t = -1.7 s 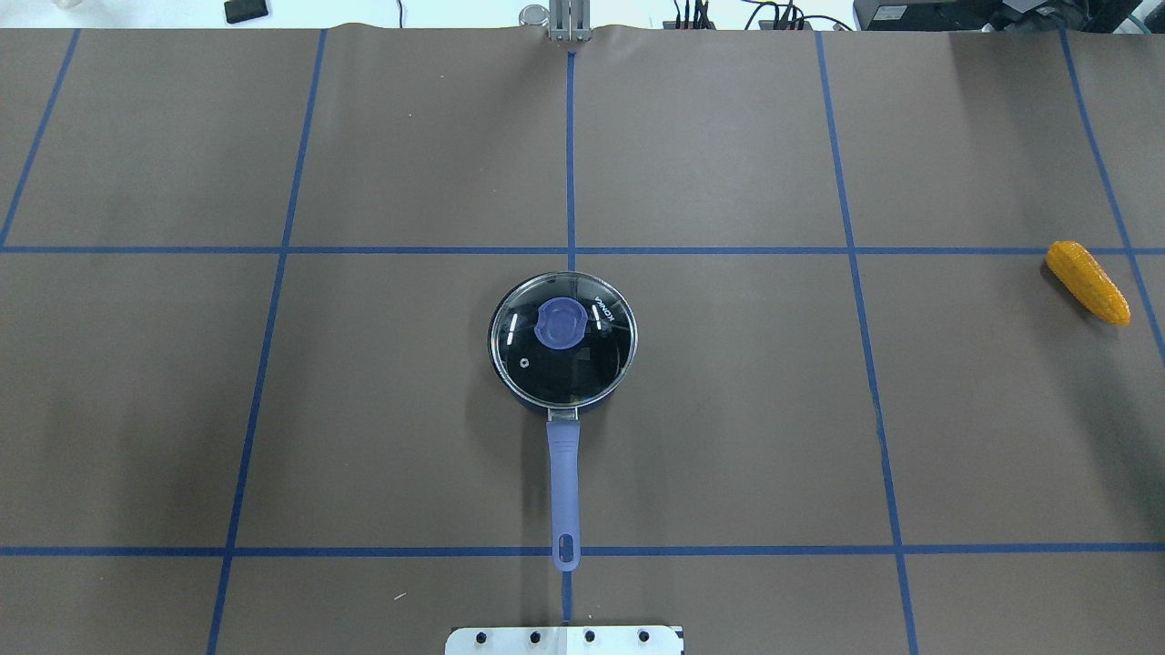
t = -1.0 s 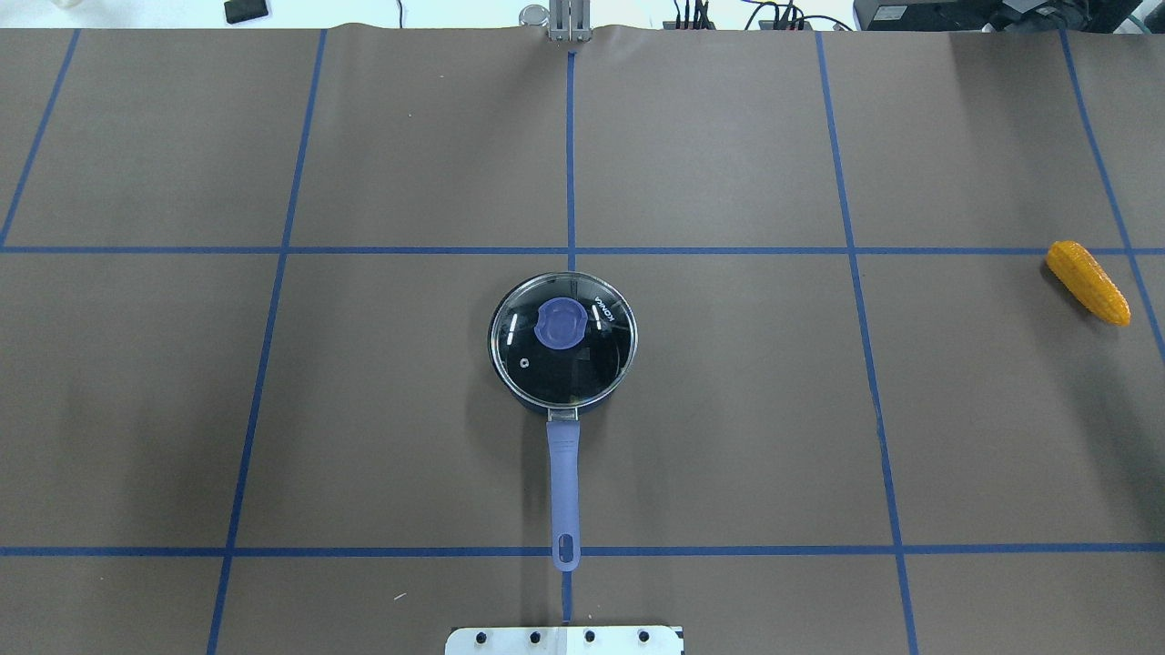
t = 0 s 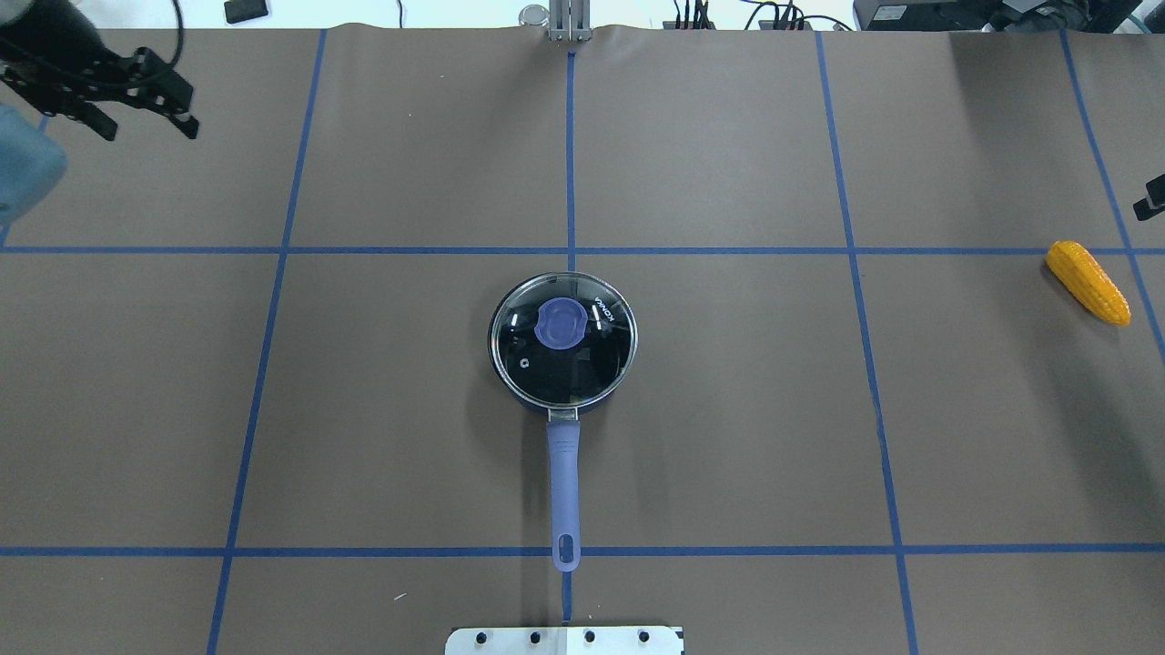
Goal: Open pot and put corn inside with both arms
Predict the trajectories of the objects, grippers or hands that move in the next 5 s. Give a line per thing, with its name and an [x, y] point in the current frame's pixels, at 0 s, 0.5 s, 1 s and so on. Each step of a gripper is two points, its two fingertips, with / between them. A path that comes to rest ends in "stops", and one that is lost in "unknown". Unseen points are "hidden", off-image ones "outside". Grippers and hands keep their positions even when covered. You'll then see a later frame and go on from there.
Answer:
yellow corn cob: [1087, 282] [1087, 282] [1087, 282] [1087, 282] [1087, 282] [1087, 282] [1087, 282] [1086, 280] [1085, 275] [1083, 270] [1065, 250]
robot's left gripper: [118, 133]/[195, 133] [292, 174]/[369, 173] [387, 196]/[465, 192] [427, 217]/[506, 218] [456, 234]/[533, 237] [459, 240]/[536, 245] [457, 241]/[534, 246] [457, 242]/[533, 247] [457, 241]/[534, 247] [459, 242]/[536, 247] [481, 266]/[556, 275]
robot's right gripper: [1141, 213]/outside [1127, 230]/outside [1089, 253]/[1145, 233] [1077, 267]/[1129, 245] [1075, 278]/[1126, 255] [1073, 288]/[1120, 266] [1072, 291]/[1111, 272] [1073, 295]/[1112, 276] [1083, 296]/[1105, 285] [1074, 284]/[1094, 273] [1052, 260]/[1072, 248]

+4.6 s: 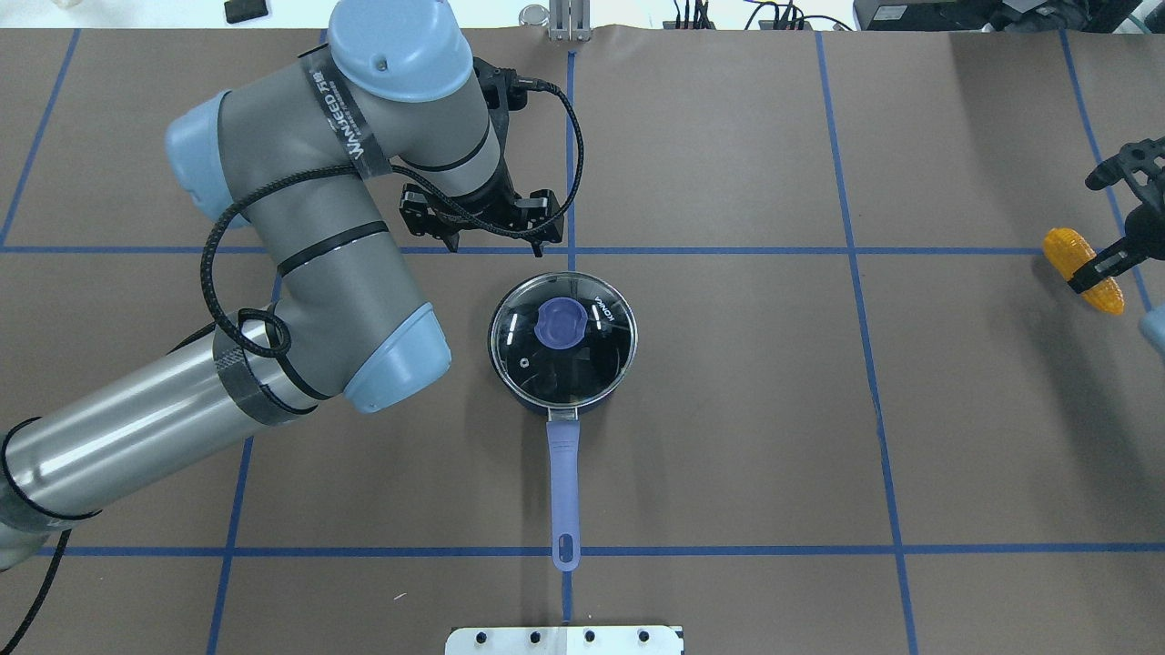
glass lid with blue knob: [562, 338] [562, 338] [562, 338] [562, 338] [562, 338] [562, 338] [562, 336] [561, 330] [561, 325] [507, 296] [431, 257]
yellow corn cob: [1083, 269] [1061, 246] [1040, 223] [1021, 204] [1018, 204] [1015, 204] [1005, 202] [989, 198] [973, 194] [853, 224] [691, 268]
robot's left gripper: [460, 244]/[537, 249] [485, 268]/[561, 278] [507, 286]/[581, 298] [516, 303]/[590, 316] [521, 311]/[589, 323] [530, 318]/[586, 328] [536, 323]/[585, 332] [537, 324]/[584, 333] [529, 297]/[577, 305] [465, 254]/[513, 264] [389, 230]/[435, 243]
robot's right gripper: [1071, 281]/[1091, 269] [1048, 255]/[1068, 243] [1019, 227]/[1040, 216] [1011, 222]/[1032, 210] [1005, 222]/[1026, 211] [1005, 222]/[1025, 210] [1004, 222]/[1025, 211] [1001, 218]/[1021, 207] [923, 216]/[944, 205] [759, 256]/[783, 247] [649, 293]/[674, 284]

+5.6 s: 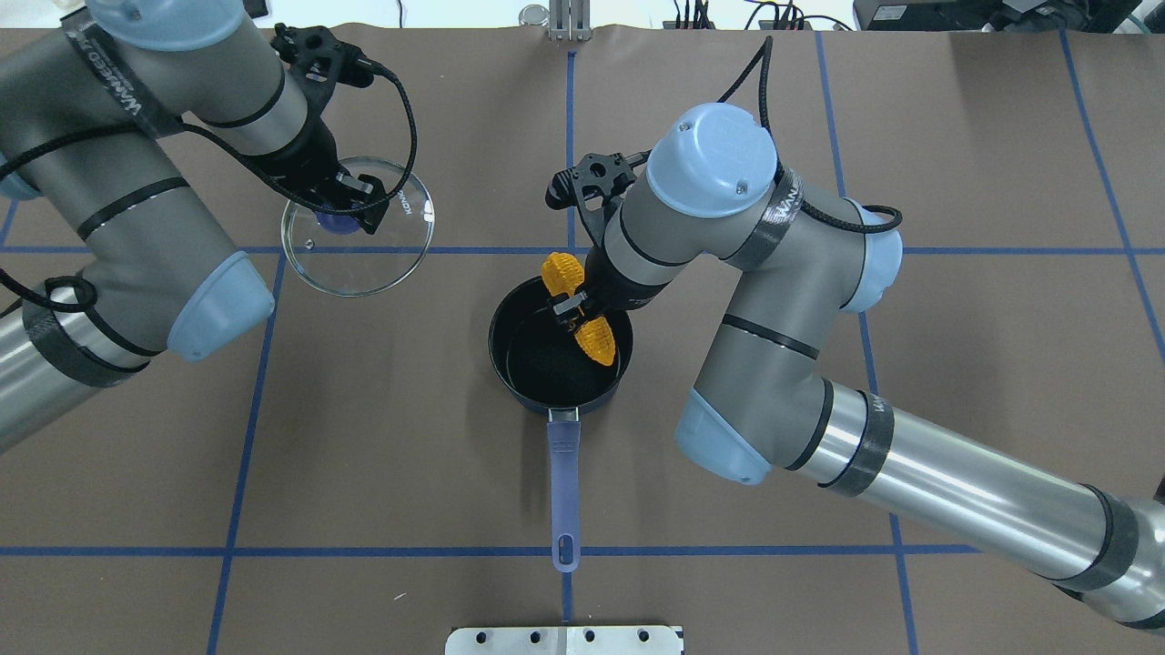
glass lid with blue knob: [357, 227] [276, 221] [195, 263] [141, 299] [127, 315] [127, 322] [131, 327] [142, 331] stops
yellow corn cob: [579, 307] [563, 338] stops
robot's left gripper: [318, 205]/[362, 221] [248, 199]/[291, 218] [155, 234]/[195, 253] [102, 288]/[138, 307] [94, 303]/[130, 321] [97, 306]/[132, 323] [97, 307]/[134, 324] [89, 301]/[139, 325] [40, 262]/[99, 286] outside outside
robot's right gripper: [565, 328]/[590, 316] [545, 335]/[595, 310] [544, 319]/[608, 289] [569, 287]/[633, 260] [583, 270]/[648, 244] [592, 269]/[656, 244] [598, 265]/[663, 240] [606, 256]/[671, 231] [668, 213]/[733, 191] [831, 170]/[900, 156] [1033, 199]/[1105, 180]

